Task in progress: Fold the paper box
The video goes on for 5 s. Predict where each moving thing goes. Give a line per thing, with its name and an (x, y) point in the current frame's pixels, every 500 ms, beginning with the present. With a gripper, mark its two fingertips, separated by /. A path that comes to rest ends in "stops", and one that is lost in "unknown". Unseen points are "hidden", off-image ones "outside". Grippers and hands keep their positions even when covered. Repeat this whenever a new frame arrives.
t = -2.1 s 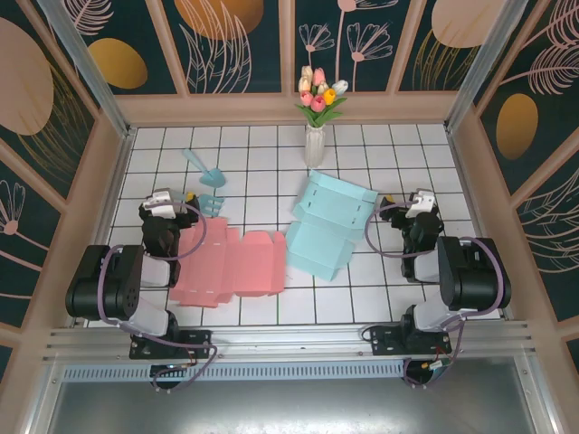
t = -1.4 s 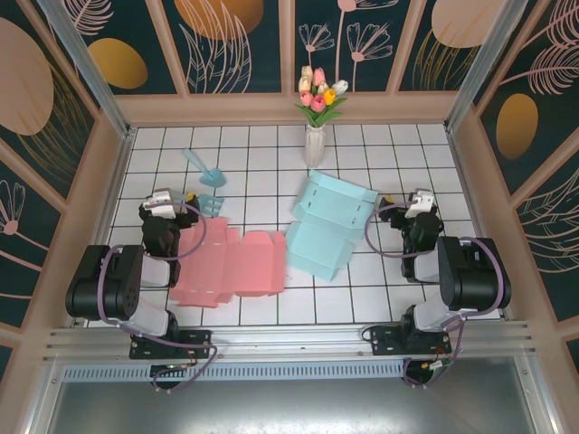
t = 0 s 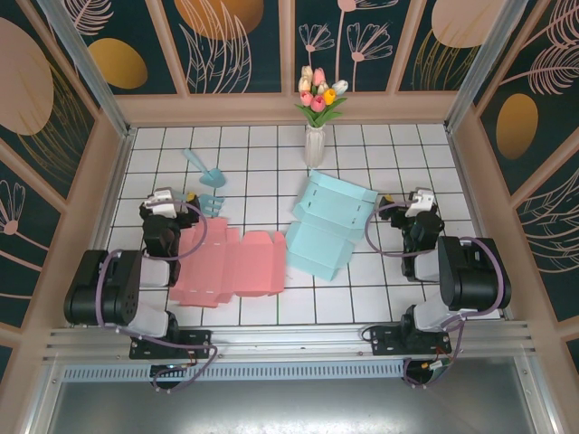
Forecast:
light blue paper box: (328, 223) (328, 223) (328, 223) (328, 223) (331, 217) (335, 206) (337, 197) (330, 194) (328, 199) stops
robot's left gripper: (157, 198)/(189, 194) (161, 177)/(190, 167) (263, 178)/(288, 179) (289, 186)/(310, 193) (300, 188)/(308, 191) (307, 185)/(307, 185) (298, 170)/(299, 171) (287, 173)/(288, 174) (288, 175)/(289, 176) stops
robot's right gripper: (389, 195)/(420, 199) (402, 172)/(433, 184) (373, 205)/(404, 213) (366, 216)/(395, 223) (364, 217)/(393, 223) (361, 214)/(391, 220) (332, 147)/(354, 129) (348, 157)/(354, 138) (352, 164)/(356, 145) (352, 162)/(355, 146) (351, 165)/(353, 155)

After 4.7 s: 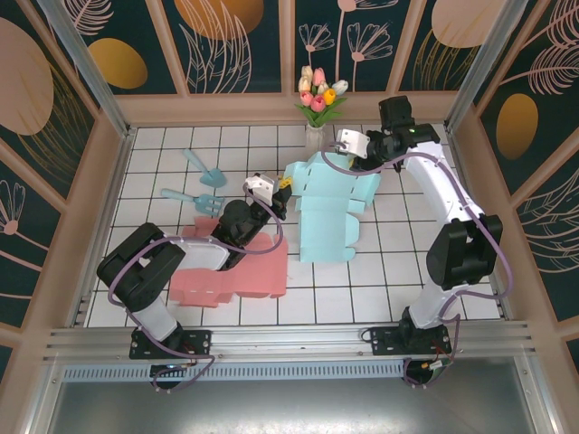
light blue paper box: (329, 201) (329, 203) (327, 205) (332, 208) (338, 213) (343, 220) (342, 221) (344, 219) (344, 223) (345, 228) (345, 218)
robot's left gripper: (289, 178)/(290, 178) (289, 179)/(290, 179) (286, 178)/(287, 179) (265, 168)/(273, 169) (321, 196)/(325, 198) (322, 188)/(324, 188) (307, 178)/(308, 178) (315, 176)/(316, 177) (326, 177)/(328, 178) (316, 188)/(317, 188) (304, 194)/(305, 194)
robot's right gripper: (351, 164)/(353, 152) (351, 169)/(353, 160) (351, 169)/(351, 169) (360, 178)/(360, 178) (361, 182)/(361, 182) (364, 187)/(364, 187) (365, 188)/(365, 188) (367, 187)/(367, 187) (365, 189)/(365, 189) (365, 192)/(365, 192) (370, 186)/(370, 186)

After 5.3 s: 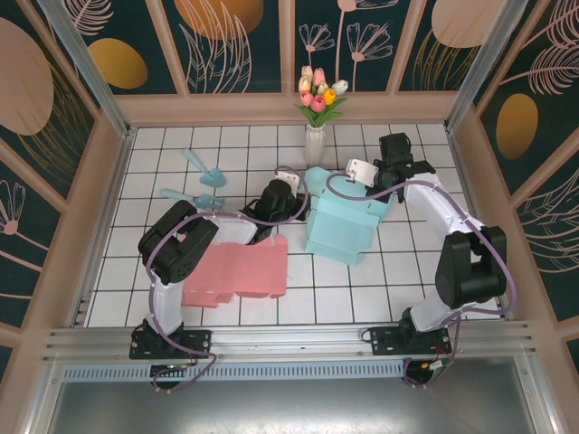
robot's left gripper: (307, 197)/(308, 197) (319, 195)/(322, 196) (293, 198)/(297, 200) (291, 194)/(296, 197) (285, 191)/(291, 194) (294, 192)/(301, 197) (294, 194)/(302, 199) (299, 194)/(306, 200) (305, 198)/(311, 203) (314, 204)/(320, 209) (310, 204)/(316, 209)
robot's right gripper: (370, 183)/(370, 183) (370, 184)/(370, 183) (372, 177)/(372, 177) (361, 179)/(361, 179) (357, 178)/(357, 178) (356, 175)/(356, 175) (355, 177)/(355, 177) (354, 178)/(354, 178) (355, 180)/(355, 179) (357, 182)/(357, 181) (354, 185)/(354, 185)

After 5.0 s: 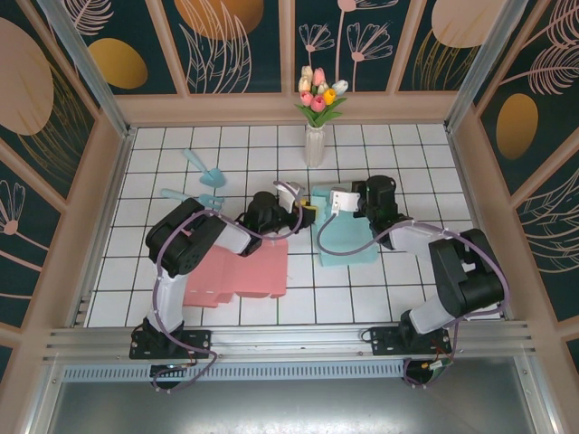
light blue paper box: (346, 223) (343, 224) (345, 225) (343, 225) (341, 223) (337, 221) (332, 219) (322, 226) (317, 237) stops
robot's left gripper: (310, 204)/(317, 209) (309, 207)/(316, 212) (311, 208)/(318, 213) (309, 208)/(318, 213) (311, 200)/(320, 204) (309, 194)/(310, 194) (306, 192)/(307, 192) (296, 196)/(297, 196) (301, 209)/(302, 209) (305, 210)/(306, 210) (304, 206)/(309, 210)
robot's right gripper: (354, 185)/(354, 185) (352, 189)/(352, 189) (352, 190)/(352, 190) (352, 191)/(352, 190) (353, 190)/(353, 190) (351, 189)/(351, 189) (346, 194)/(349, 186) (335, 187)/(342, 177) (328, 176)/(343, 170) (330, 201)/(344, 199) (328, 203)/(342, 201)

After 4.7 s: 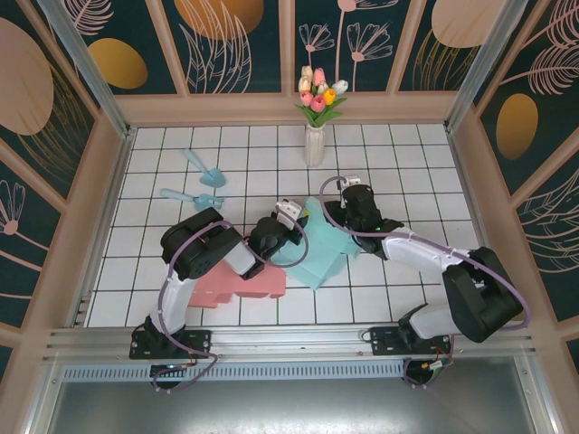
light blue paper box: (317, 241) (317, 241) (318, 235) (318, 234) (318, 233) (318, 232) (317, 224) (316, 221) stops
robot's left gripper: (304, 209)/(306, 211) (303, 202)/(309, 205) (305, 199)/(306, 200) (299, 200)/(308, 203) (302, 203)/(304, 204) (302, 203)/(304, 203) (291, 198)/(293, 199) (287, 197)/(289, 197) stops
robot's right gripper: (329, 204)/(344, 202) (328, 203)/(342, 201) (329, 200)/(343, 199) (329, 201)/(343, 199) (328, 199)/(342, 198) (328, 199)/(343, 197) (332, 188)/(347, 190) (329, 192)/(347, 196) (332, 184)/(348, 190) (322, 184)/(337, 189) (324, 184)/(341, 190)

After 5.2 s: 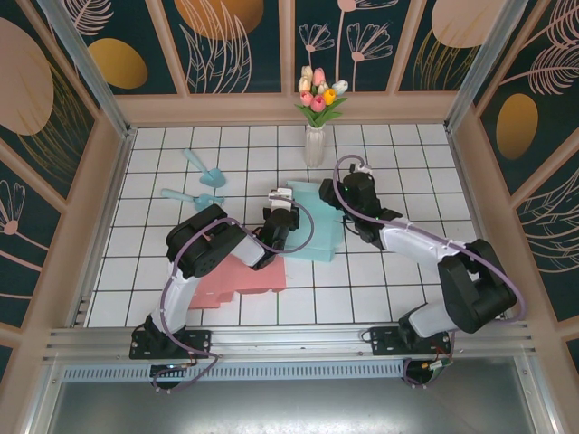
robot's right gripper: (327, 184)/(344, 190) (340, 186)/(359, 191) (348, 188)/(365, 192) (345, 201)/(363, 202) (340, 199)/(360, 200) (355, 208)/(374, 212) (339, 203)/(357, 205) (335, 205)/(354, 206) (341, 203)/(362, 197) (365, 195)/(378, 176) (359, 202)/(367, 184)

